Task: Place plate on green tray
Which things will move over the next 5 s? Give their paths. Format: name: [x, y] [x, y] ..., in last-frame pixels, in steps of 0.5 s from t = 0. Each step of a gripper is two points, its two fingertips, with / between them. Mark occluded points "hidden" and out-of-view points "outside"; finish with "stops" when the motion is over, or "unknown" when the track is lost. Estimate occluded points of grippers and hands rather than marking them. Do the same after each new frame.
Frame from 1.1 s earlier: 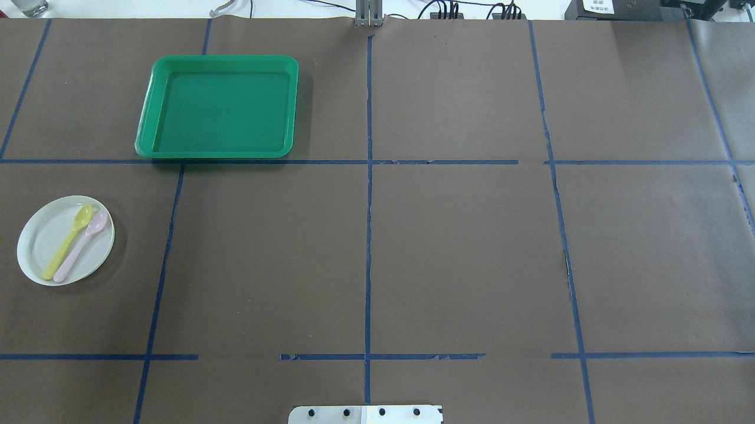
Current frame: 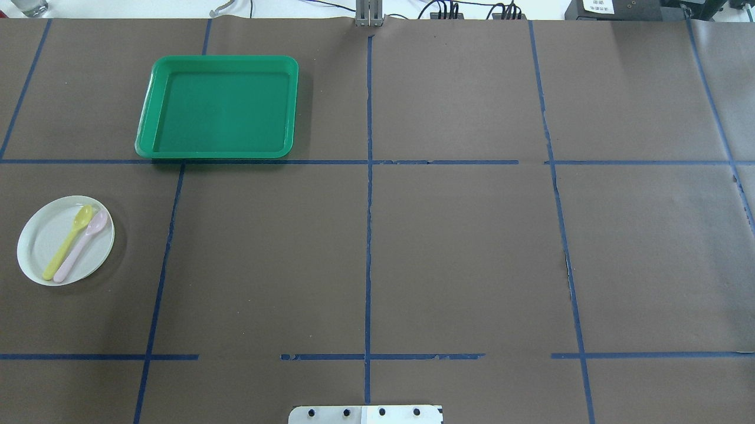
white round plate: [66, 240] [66, 240] [66, 240] [66, 240] [66, 240] [66, 240] [66, 240] [68, 238] [94, 198] [136, 130] [180, 85]
yellow plastic spoon: [70, 239] [70, 239] [70, 239] [70, 239] [70, 239] [70, 239] [70, 239] [72, 237] [97, 197] [138, 131] [181, 84]
pink plastic spoon: [81, 244] [81, 244] [81, 244] [81, 244] [81, 244] [81, 244] [81, 244] [84, 242] [111, 200] [154, 130] [196, 83]
black robot gripper: outside outside outside outside [18, 234]/[7, 239] [34, 236]/[19, 240] [34, 237]/[24, 241] [32, 236]/[27, 239] [53, 200]/[50, 204] [91, 140]/[88, 145] [140, 98]/[137, 103]

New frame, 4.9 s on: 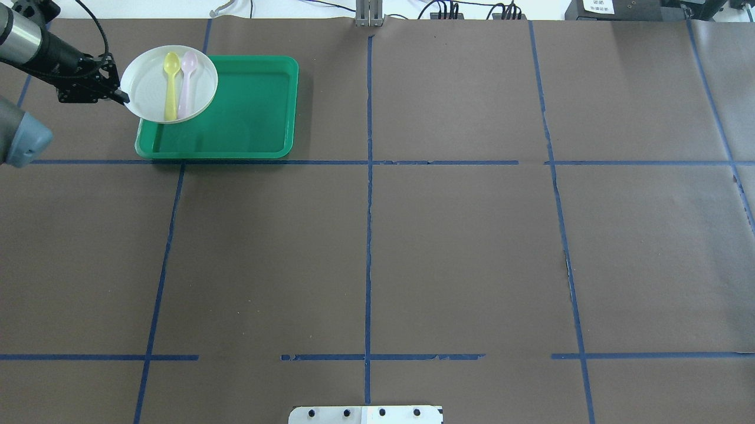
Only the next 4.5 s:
white round plate: [170, 84] [204, 87] [222, 102] [226, 107] stops
yellow plastic spoon: [171, 84] [205, 86] [224, 102] [229, 107] stops
pink plastic spoon: [186, 82] [219, 86] [238, 101] [243, 106] stops
black robot gripper: [130, 98]/[126, 102] [167, 99]/[163, 103] [192, 108]/[173, 119] [189, 101]/[162, 117] [97, 95]/[60, 107] outside outside outside outside outside

